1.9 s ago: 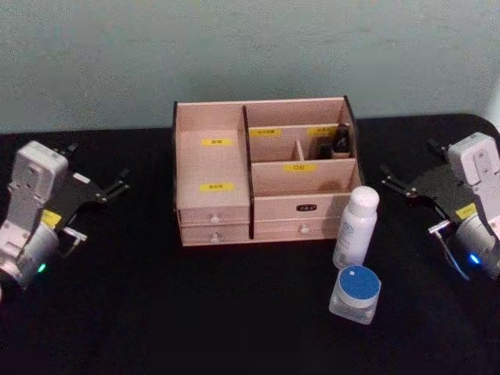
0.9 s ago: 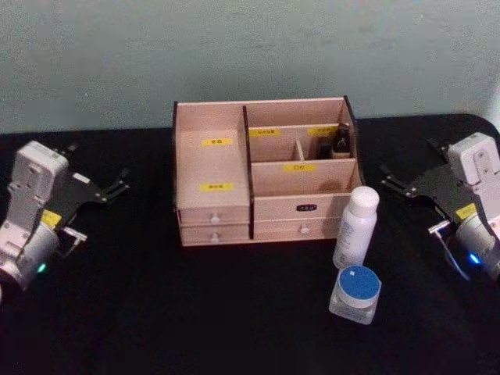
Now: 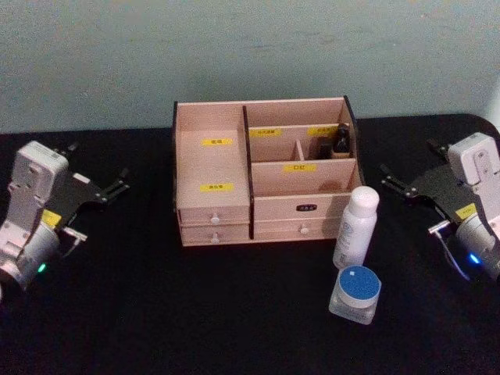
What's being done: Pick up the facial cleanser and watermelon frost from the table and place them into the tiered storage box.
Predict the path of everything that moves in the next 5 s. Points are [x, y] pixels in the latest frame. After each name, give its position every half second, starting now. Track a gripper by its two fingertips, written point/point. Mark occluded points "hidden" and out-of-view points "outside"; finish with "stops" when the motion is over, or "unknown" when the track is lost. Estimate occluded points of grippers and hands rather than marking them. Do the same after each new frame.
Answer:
robot's right gripper: [385, 168]/[430, 143] [386, 171]/[431, 145] [402, 201]/[447, 177] [385, 245]/[424, 214] [358, 239]/[397, 211] [340, 232]/[379, 205] [335, 232]/[374, 205] [335, 232]/[375, 207] [333, 230]/[372, 204] [332, 226]/[372, 200] [333, 225]/[371, 201]

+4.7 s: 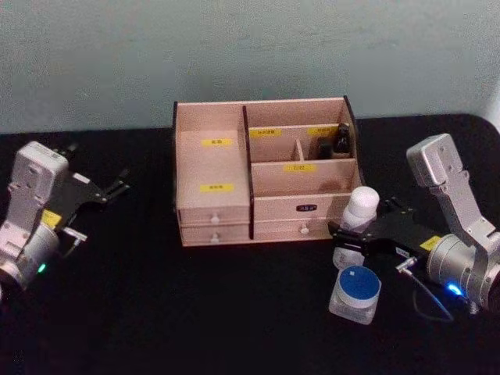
white spray bottle: [356, 228] [356, 228] [356, 228] [356, 228] [357, 224] [356, 199] [347, 158] [326, 138] [305, 118] [293, 110] [290, 112]
robot's right gripper: [333, 226]/[373, 200] [336, 223]/[368, 203] [340, 221]/[364, 205] [340, 221]/[364, 205] [339, 219]/[364, 203] [341, 191]/[366, 175] [328, 143]/[354, 127] [302, 110]/[327, 95] [282, 101]/[306, 86] [276, 100]/[300, 86] [274, 102]/[298, 88]

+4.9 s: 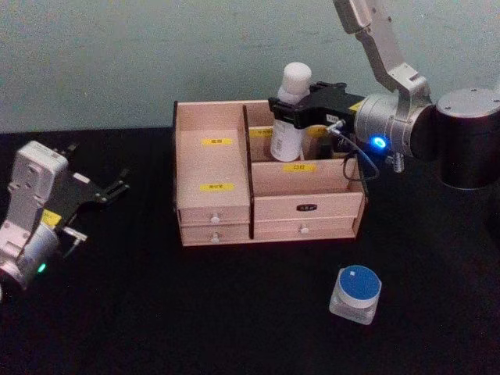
white spray bottle: [291, 112] [290, 112] [287, 118] [284, 125] [283, 136] [283, 140] [282, 141] stops
robot's right gripper: [274, 102]/[298, 88] [273, 101]/[297, 88] [269, 106]/[292, 93] [268, 116]/[291, 102] [267, 128]/[290, 114] [267, 130]/[289, 116] [262, 133]/[294, 113] [260, 135]/[297, 111] [265, 132]/[303, 108] [288, 152]/[327, 123] [320, 213]/[357, 179]

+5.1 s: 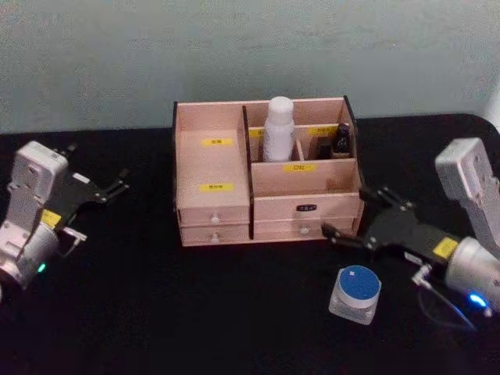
clear jar with blue lid: [355, 295] [355, 295] [355, 295] [355, 295] [355, 295] [355, 295] [355, 295] [355, 295] [348, 279] [332, 240] [300, 197]
robot's right gripper: [326, 227]/[362, 191] [342, 281]/[375, 243] [342, 295]/[374, 256] [344, 302]/[375, 264] [345, 305]/[376, 268] [345, 306]/[377, 268] [349, 300]/[372, 272] [349, 300]/[371, 272] [348, 296]/[371, 268] [333, 257]/[356, 228] [292, 199]/[315, 169]

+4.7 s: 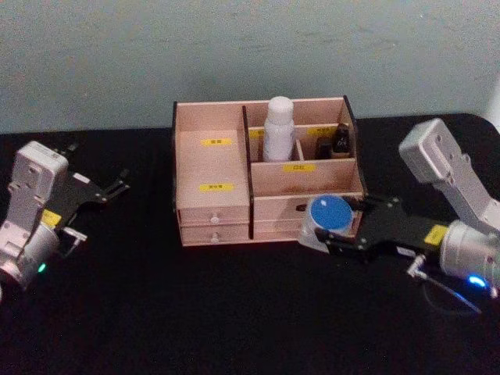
clear jar with blue lid: [326, 225] [283, 179] [257, 164] [234, 157] [212, 150] [212, 153] stops
robot's right gripper: [319, 229]/[342, 200] [277, 183]/[299, 154] [232, 152]/[254, 125] [206, 147]/[229, 123] [203, 155]/[225, 133] [203, 159]/[225, 137] [200, 164]/[231, 133] [199, 159]/[230, 128] [214, 133]/[248, 99] [312, 148]/[357, 120] [386, 201]/[438, 184]

